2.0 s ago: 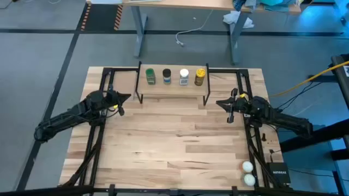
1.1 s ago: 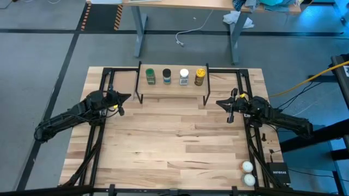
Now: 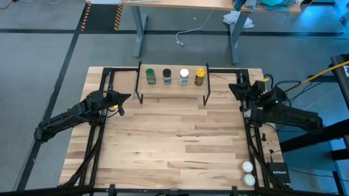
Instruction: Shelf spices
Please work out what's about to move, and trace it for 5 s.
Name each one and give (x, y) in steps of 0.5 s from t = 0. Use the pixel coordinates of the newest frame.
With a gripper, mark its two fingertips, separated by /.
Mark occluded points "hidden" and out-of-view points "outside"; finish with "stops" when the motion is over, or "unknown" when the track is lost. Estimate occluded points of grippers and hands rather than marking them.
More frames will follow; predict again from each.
yellow-capped spice jar: (200, 77) (200, 77) (200, 77) (200, 77) (200, 77) (200, 77) (200, 77) (200, 77) (199, 77) (197, 79) (192, 84)
robot's left gripper: (132, 95)/(132, 95) (132, 92)/(132, 92) (117, 86)/(117, 86) (134, 80)/(134, 80) (139, 72)/(139, 72) (140, 69)/(141, 77) (144, 72)/(145, 84) (144, 67)/(146, 82) (143, 71)/(145, 85) (143, 74)/(145, 88) (142, 77)/(144, 91)
robot's right gripper: (229, 85)/(229, 84) (204, 71)/(204, 69) (187, 58)/(187, 57) (198, 47)/(199, 46) (196, 64)/(200, 53) (195, 68)/(199, 55) (197, 77)/(201, 64) (197, 81)/(202, 69) (198, 80)/(201, 73) (198, 77)/(200, 70) (194, 79)/(195, 71)

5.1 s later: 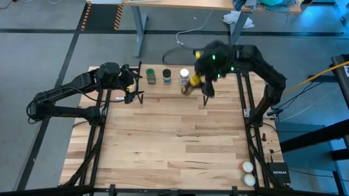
yellow-capped spice jar: (191, 85) (187, 123) (193, 140) (183, 132) (173, 124) (170, 124) stops
robot's left gripper: (142, 78)/(144, 91) (144, 83)/(145, 96) (146, 84)/(147, 97) (146, 83)/(148, 97) (146, 84)/(148, 97) (145, 85)/(147, 98) (146, 85)/(147, 98) (146, 85)/(147, 98) (146, 88)/(146, 101) stops
robot's right gripper: (192, 89)/(192, 80) (194, 129)/(187, 118) (203, 146)/(193, 138) (182, 129)/(176, 119) (176, 126)/(174, 118) (169, 126)/(169, 118) (168, 128)/(168, 117) (165, 115)/(165, 103) (177, 79)/(178, 65) (182, 73)/(184, 61) (183, 77)/(185, 67)

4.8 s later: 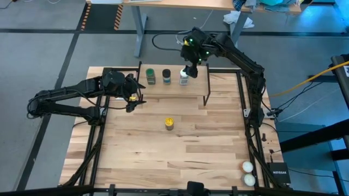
white-capped spice jar: (184, 77) (184, 75) (183, 78) (180, 85) (179, 110) (179, 123) stops
robot's left gripper: (146, 88)/(146, 101) (146, 88)/(146, 101) (146, 87)/(147, 101) (146, 88)/(147, 101) (146, 89)/(146, 102) (146, 88)/(147, 102) (146, 89)/(147, 102) (146, 89)/(147, 102) (148, 87)/(149, 100) (145, 69)/(149, 83) (151, 67)/(155, 80)
robot's right gripper: (183, 72)/(184, 62) (183, 79)/(185, 69) (183, 78)/(184, 72) (178, 86)/(178, 78) (180, 118)/(178, 110) (179, 129)/(179, 121) (177, 128)/(178, 121) (176, 128)/(178, 117) (174, 121)/(176, 108) (179, 91)/(181, 78) (188, 90)/(191, 77)

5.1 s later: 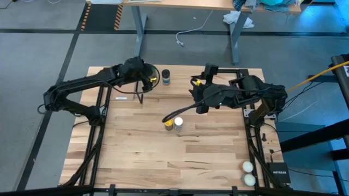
green-capped spice jar: (153, 76) (158, 83) (158, 83) (158, 84) (161, 83) (154, 98) (148, 113) (141, 127) (121, 138) (114, 143) (114, 144)
robot's left gripper: (151, 66)/(156, 79) (152, 69)/(156, 82) (154, 71)/(153, 84) (155, 73)/(153, 85) (154, 78)/(153, 85) (153, 78)/(153, 85) (142, 85)/(141, 92) (130, 119)/(129, 127) (114, 137)/(115, 144) (109, 140)/(111, 147) (106, 141)/(110, 147)

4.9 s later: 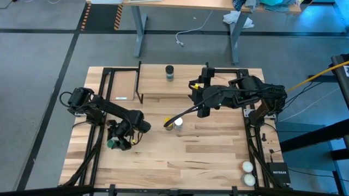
green-capped spice jar: (115, 144) (109, 143) (110, 141) (110, 141) (111, 141) hidden hidden (111, 141) (111, 141) (111, 141) (117, 134)
robot's left gripper: (108, 142)/(112, 148) (101, 141)/(105, 147) (101, 137)/(105, 145) (113, 134)/(115, 143) (135, 114)/(137, 120) (131, 122)/(131, 122) (118, 136)/(118, 136) (107, 149)/(107, 149) (102, 149)/(102, 149) (107, 143)/(107, 143) (114, 137)/(114, 137)
robot's right gripper: (188, 95)/(190, 82) (189, 95)/(190, 82) (189, 95)/(190, 82) (188, 95)/(189, 82) (187, 95)/(189, 82) (187, 95)/(189, 82) (187, 95)/(188, 82) (185, 92)/(187, 79) (180, 90)/(183, 77) stops

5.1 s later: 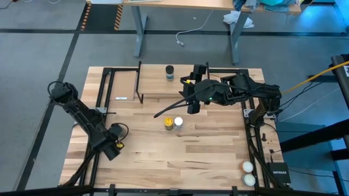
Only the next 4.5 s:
green-capped spice jar: (118, 132) (126, 125) (138, 121) (147, 120) (151, 121) (154, 123) (157, 124) stops
robot's left gripper: (115, 135)/(115, 135) (120, 125)/(120, 125) (135, 121)/(135, 121) (139, 118)/(139, 118) (147, 114)/(147, 114) (154, 117)/(154, 117) (156, 117)/(156, 117) (154, 98)/(155, 101) (149, 79)/(156, 90) (141, 78)/(148, 89)
robot's right gripper: (179, 91)/(181, 78) (179, 91)/(181, 78) (179, 91)/(181, 78) (179, 92)/(182, 79) (180, 92)/(182, 79) (180, 92)/(182, 79) (180, 91)/(182, 78) (177, 89)/(180, 76) (172, 81)/(176, 68) (164, 81)/(167, 68)

